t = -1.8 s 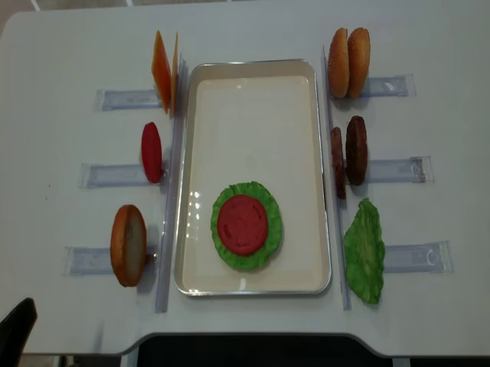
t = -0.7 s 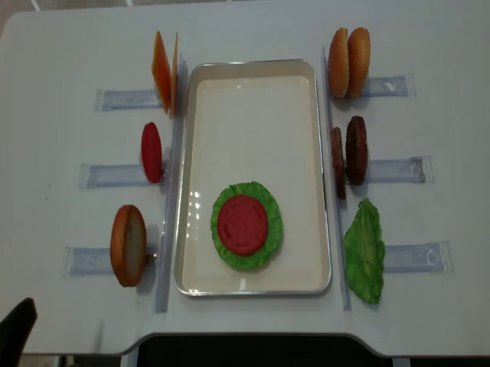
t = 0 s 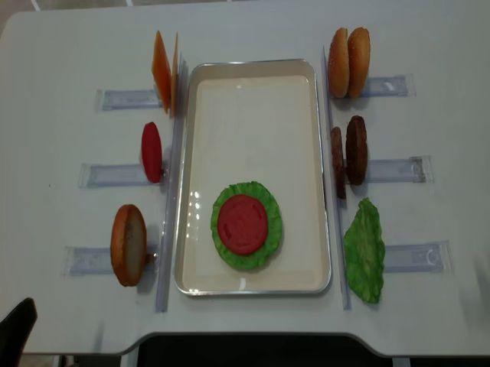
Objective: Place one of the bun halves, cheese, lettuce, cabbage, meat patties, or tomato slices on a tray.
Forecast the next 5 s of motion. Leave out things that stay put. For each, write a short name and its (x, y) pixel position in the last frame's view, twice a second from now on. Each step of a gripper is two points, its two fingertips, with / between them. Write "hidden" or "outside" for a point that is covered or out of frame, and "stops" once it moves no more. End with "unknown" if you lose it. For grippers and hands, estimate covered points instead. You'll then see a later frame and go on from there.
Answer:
right gripper: outside outside outside outside (417, 105)/(459, 98) (379, 123)/(421, 115) (342, 142)/(384, 133) (322, 145)/(363, 136) (314, 145)/(353, 135) (314, 157)/(351, 147) (317, 156)/(352, 146)

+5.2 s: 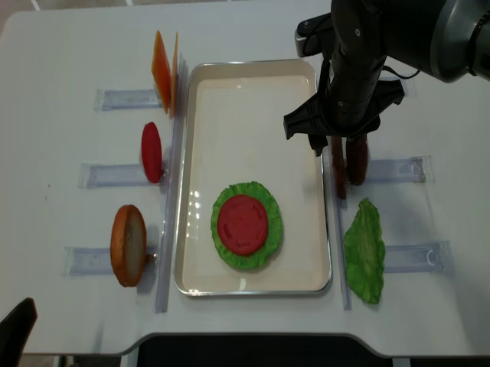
brown meat patty: (338, 163) (338, 163) (338, 163) (342, 162) (346, 160) (348, 156) (342, 146) (310, 146) (260, 157) (232, 179) (220, 190)
right gripper: (318, 156)/(353, 146) (316, 162)/(349, 152) (320, 161)/(346, 154) (331, 159)/(346, 155) (340, 156)/(347, 154) (343, 150)/(350, 149) (340, 138)/(347, 137) (308, 137)/(314, 137) (260, 146)/(265, 147) (234, 167)/(238, 170) (223, 180)/(227, 183)

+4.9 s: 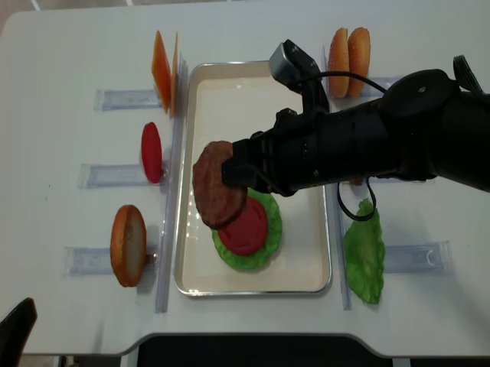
brown meat patty: (220, 185) (220, 204) (225, 208) (234, 216) (239, 221) (238, 222) (241, 225) stops
right gripper: (223, 175)/(227, 178) (224, 195)/(228, 198) (228, 199)/(231, 202) (236, 207)/(239, 210) (240, 212)/(243, 216) (239, 211)/(244, 216) (239, 203)/(248, 210) (249, 188)/(264, 194) (279, 151)/(297, 154) (339, 106)/(360, 102) (441, 93)/(488, 92)

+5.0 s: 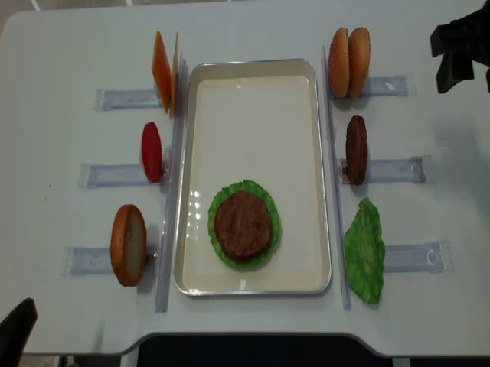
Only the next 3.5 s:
right gripper: (441, 93)/(488, 92) (475, 95)/(488, 93) outside outside outside outside outside outside

